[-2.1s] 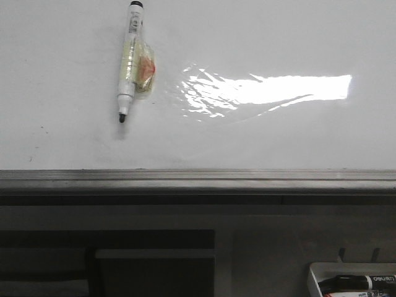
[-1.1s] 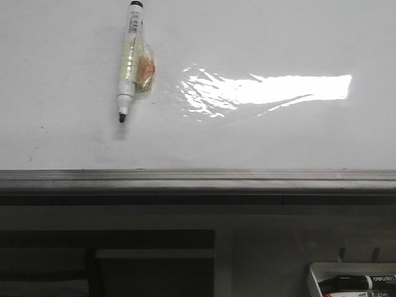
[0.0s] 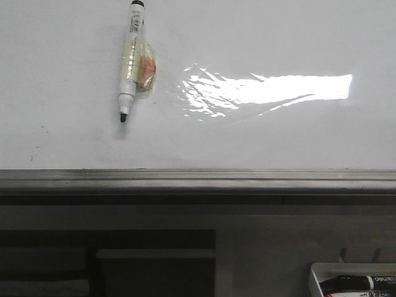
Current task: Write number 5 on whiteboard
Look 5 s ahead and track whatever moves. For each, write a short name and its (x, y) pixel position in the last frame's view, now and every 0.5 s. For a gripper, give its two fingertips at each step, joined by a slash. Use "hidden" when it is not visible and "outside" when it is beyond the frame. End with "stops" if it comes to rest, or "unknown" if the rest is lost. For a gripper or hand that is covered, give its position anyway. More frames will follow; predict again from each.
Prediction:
white marker with taped red magnet: (132, 62) (132, 62) (132, 62) (133, 62) (143, 63) (153, 92) (134, 116) (132, 103) (141, 103) (140, 105) (141, 108)
left gripper: outside (34, 40)/(0, 41) (98, 49)/(57, 63) (137, 86)/(100, 98) (137, 112)/(118, 115) (117, 154)/(106, 133) (78, 185)/(75, 142) (77, 176)/(73, 128) (86, 180)/(79, 126) (88, 181)/(80, 125) (77, 148)/(79, 93)
right gripper: outside outside outside outside outside outside (277, 48)/(304, 40) (117, 89)/(157, 78) (92, 119)/(142, 101) (99, 137)/(143, 111) (116, 130)/(150, 110)

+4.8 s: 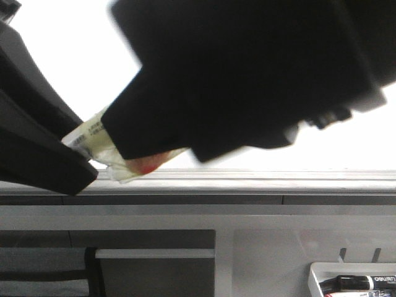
white marker with taped red magnet: (140, 110) (141, 105) (180, 41) (198, 3) hidden hidden (217, 2) (227, 3) (230, 14) (228, 26) (226, 39)
left gripper: (86, 184)/(82, 130) (63, 93)/(74, 38) outside outside outside outside outside outside outside outside outside
right gripper: (114, 139)/(148, 114) (119, 116)/(152, 102) (171, 44)/(193, 38) (199, 0)/(213, 0) outside outside (218, 0)/(231, 0) (225, 1)/(239, 0) (224, 14)/(243, 9) (221, 28)/(242, 23) (218, 42)/(240, 36)

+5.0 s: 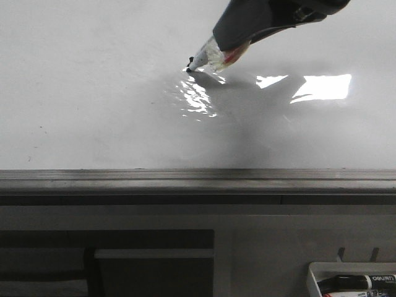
white marker with taped red magnet: (226, 39) (231, 60) (263, 59) (267, 121) (247, 49) (239, 8) (234, 19) (234, 26) (251, 16) (275, 0) (255, 1)
right gripper: (218, 42)/(240, 36) (223, 61)/(244, 56) (252, 61)/(275, 54) (254, 124)/(278, 116) (237, 50)/(258, 44) (229, 8)/(250, 3) (223, 20)/(245, 15) (221, 26)/(244, 21) outside outside outside

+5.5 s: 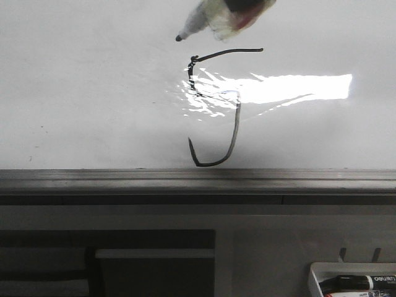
white marker with taped red magnet: (234, 2) (202, 2) (161, 8) (141, 32) (142, 43) (135, 34) (157, 48) (180, 95) (161, 84) (160, 76) (159, 64)
left gripper: outside outside outside (104, 53)/(103, 18) (103, 66)/(105, 28) (99, 79)/(96, 34) (128, 130)/(120, 71) (129, 150)/(138, 107) (119, 162)/(123, 100) (124, 154)/(122, 92) (131, 141)/(123, 83)
right gripper: (230, 4)/(251, 0) (202, 0)/(222, 0) (158, 6)/(181, 5) (115, 35)/(152, 26) (120, 48)/(155, 36) (110, 35)/(147, 26) (136, 57)/(170, 43) (156, 122)/(188, 96) (141, 111)/(174, 85) (137, 103)/(172, 78) (129, 66)/(174, 45)

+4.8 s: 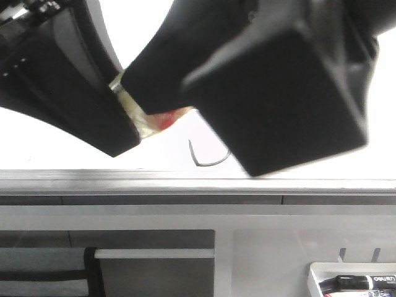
white marker with taped red magnet: (160, 72) (158, 51) (128, 17) (114, 15) (121, 26) (125, 28) (127, 26) (124, 29) (116, 41) stops
left gripper: (127, 149)/(122, 87) (136, 128)/(124, 77) (131, 69)/(114, 57) (123, 58)/(104, 60) (133, 66)/(114, 71) (140, 67)/(121, 74) (144, 65)/(125, 73) (151, 62)/(124, 72) (164, 54)/(122, 69) (167, 53)/(121, 69) (170, 51)/(119, 69)
right gripper: (134, 98)/(170, 74) (121, 17)/(179, 0) outside outside outside outside outside outside outside outside outside

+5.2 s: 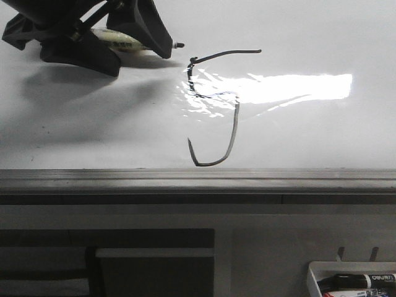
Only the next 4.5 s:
left gripper: (171, 50)/(119, 69) (171, 50)/(119, 69) (171, 50)/(119, 69) (171, 50)/(118, 69) (168, 51)/(113, 70) (160, 54)/(99, 75) outside outside outside outside

